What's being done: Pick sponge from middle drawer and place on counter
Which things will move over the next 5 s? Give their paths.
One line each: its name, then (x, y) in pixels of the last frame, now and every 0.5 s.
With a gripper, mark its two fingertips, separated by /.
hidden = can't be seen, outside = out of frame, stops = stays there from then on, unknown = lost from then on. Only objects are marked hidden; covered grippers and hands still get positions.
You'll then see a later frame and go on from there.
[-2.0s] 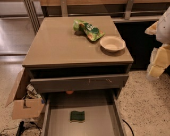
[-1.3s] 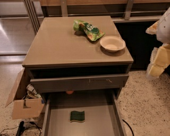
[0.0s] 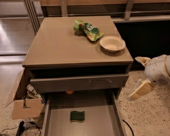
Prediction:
robot gripper with yellow fingers: (135, 58)/(128, 99) (131, 62)/(124, 101) (120, 72)/(113, 109) (115, 81)/(107, 115) (110, 85)/(102, 118) (106, 88)/(96, 119) (100, 90)/(90, 117) (96, 92)/(89, 119) (93, 94)/(87, 120) (90, 95)/(86, 122) (88, 97)/(84, 123)

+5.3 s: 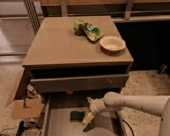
green and yellow sponge: (77, 117) (77, 117) (77, 117) (77, 117) (77, 117) (77, 116) (78, 115) (78, 115) (78, 115) (79, 113) (81, 109)
robot gripper with yellow fingers: (87, 97)/(83, 124) (85, 100)/(81, 126) (84, 102)/(80, 128) (82, 104)/(78, 128) (81, 106)/(77, 127) (79, 108)/(76, 124) (79, 109)/(76, 121) (79, 109)/(76, 121) (80, 109)/(76, 121) (80, 107)/(78, 119) (83, 104)/(81, 116)

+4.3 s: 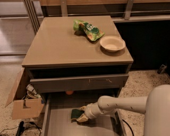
green and yellow sponge: (78, 114) (81, 111) (83, 107) (82, 106) (79, 100) (76, 94) (72, 91) (67, 77) (65, 68) (63, 65) (61, 57)
robot gripper with yellow fingers: (80, 109)/(77, 120) (82, 105)/(80, 117) (84, 101)/(83, 114) (83, 100)/(82, 114) (80, 93)/(79, 107) (77, 86)/(76, 102) (73, 82)/(73, 98) (68, 68)/(69, 84) (66, 58)/(67, 75) (64, 55)/(66, 72) (61, 48)/(64, 64)

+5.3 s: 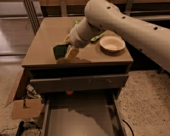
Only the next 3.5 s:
green and yellow sponge: (62, 52) (65, 48) (68, 47) (71, 48) (73, 50) stops
robot gripper with yellow fingers: (63, 43)/(65, 59) (67, 39)/(67, 54) (71, 39)/(69, 53) (74, 41)/(72, 55) (76, 42)/(73, 56) (76, 42)/(74, 56) (77, 41)/(74, 55) (79, 35)/(75, 61)

